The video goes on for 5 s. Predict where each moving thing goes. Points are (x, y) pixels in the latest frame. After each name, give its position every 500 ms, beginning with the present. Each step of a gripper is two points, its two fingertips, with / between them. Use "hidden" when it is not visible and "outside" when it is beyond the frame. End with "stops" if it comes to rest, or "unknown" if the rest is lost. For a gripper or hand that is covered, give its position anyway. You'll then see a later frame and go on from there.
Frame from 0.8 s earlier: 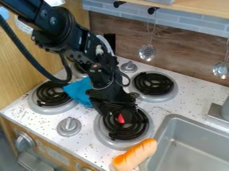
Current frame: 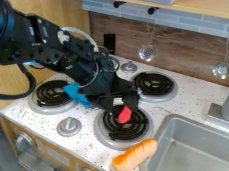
small red toy: (125, 115) (125, 115) (125, 115) (125, 115) (124, 116) (124, 116) (123, 118) (116, 114) (115, 107) (115, 98) (113, 91)
black robot gripper: (110, 112)/(136, 111) (109, 112)/(134, 112) (108, 111)/(132, 112) (106, 110)/(131, 113) (105, 114)/(130, 118) (103, 119)/(129, 124) (106, 122)/(131, 124) (106, 120)/(124, 122) (108, 114)/(123, 116) (110, 107)/(124, 108) (109, 101)/(122, 100)

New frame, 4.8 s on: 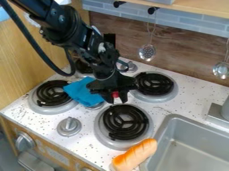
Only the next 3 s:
small red toy: (116, 94) (109, 87) (103, 81) (116, 84) (140, 89) (158, 92) (172, 93)
black robot gripper: (111, 103)/(125, 103) (105, 97)/(119, 96) (99, 91)/(112, 90) (112, 93)/(126, 92) (135, 98)/(148, 97) (152, 101)/(166, 100) (166, 102)/(180, 102)

